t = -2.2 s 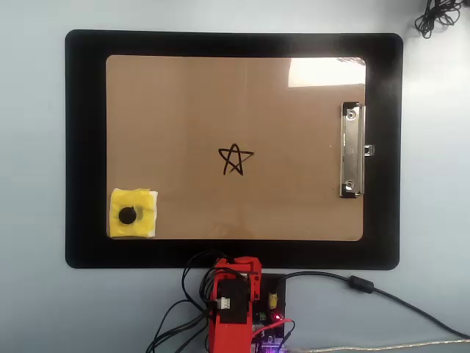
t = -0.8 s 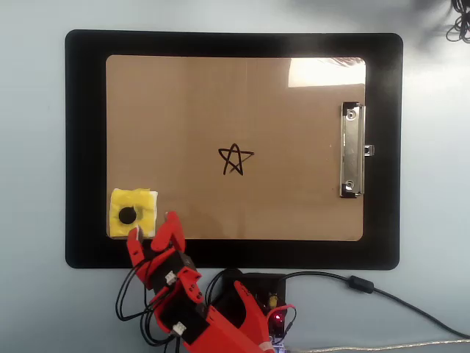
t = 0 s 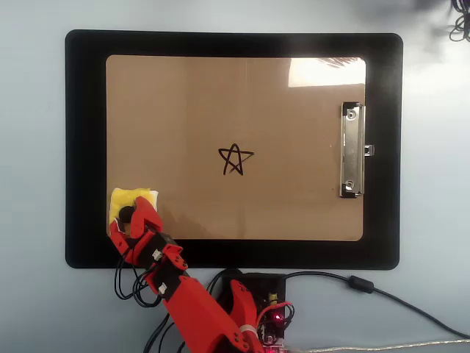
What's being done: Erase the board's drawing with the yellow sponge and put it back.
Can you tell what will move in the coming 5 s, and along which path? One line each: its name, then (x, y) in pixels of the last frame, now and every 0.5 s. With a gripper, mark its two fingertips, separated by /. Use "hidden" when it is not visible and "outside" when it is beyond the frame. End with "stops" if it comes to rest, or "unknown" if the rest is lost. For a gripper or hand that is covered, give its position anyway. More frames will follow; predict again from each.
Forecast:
yellow sponge with black knob: (133, 213) (135, 213) (148, 203) (223, 201) (227, 180) (238, 192) (243, 160) (246, 143) (248, 158) (251, 173) (255, 173)
red robot gripper: (115, 220)/(137, 198) (120, 216)/(137, 198) (132, 202)/(151, 189) (211, 193)/(231, 190) (215, 171)/(236, 169) (227, 183)/(248, 183) (233, 149)/(253, 150) (236, 132)/(257, 133) (239, 147)/(259, 148) (241, 162)/(260, 163) (247, 161)/(265, 164)

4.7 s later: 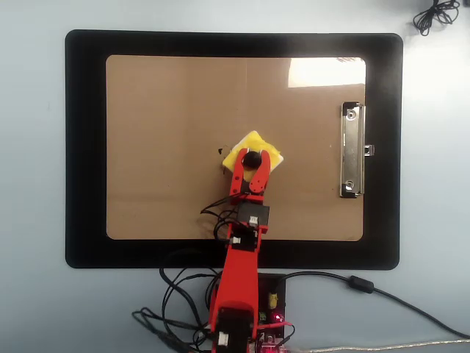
yellow sponge with black knob: (253, 161) (255, 172) (250, 152) (235, 162) (224, 165) (223, 143) (222, 147) (215, 132) (216, 160) (209, 175) (176, 191)
red robot gripper: (245, 149)/(264, 151) (247, 160)/(265, 163) (241, 140)/(260, 142) (226, 151)/(245, 150) (213, 155)/(232, 152) (212, 133)/(231, 131) (211, 138)/(229, 136) (204, 123)/(223, 120) (204, 150)/(223, 148) (197, 166)/(217, 162) (163, 183)/(183, 176)

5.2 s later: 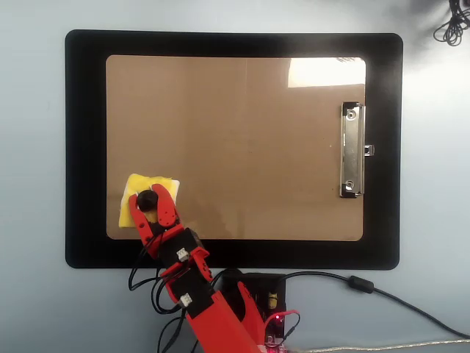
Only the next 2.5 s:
yellow sponge with black knob: (149, 201) (135, 209) (134, 207) (140, 201) stops
red robot gripper: (134, 196)/(154, 185) (119, 205)/(136, 192) (114, 207)/(135, 190) (121, 211)/(151, 192) (159, 225)/(186, 213) (226, 245)/(236, 242)

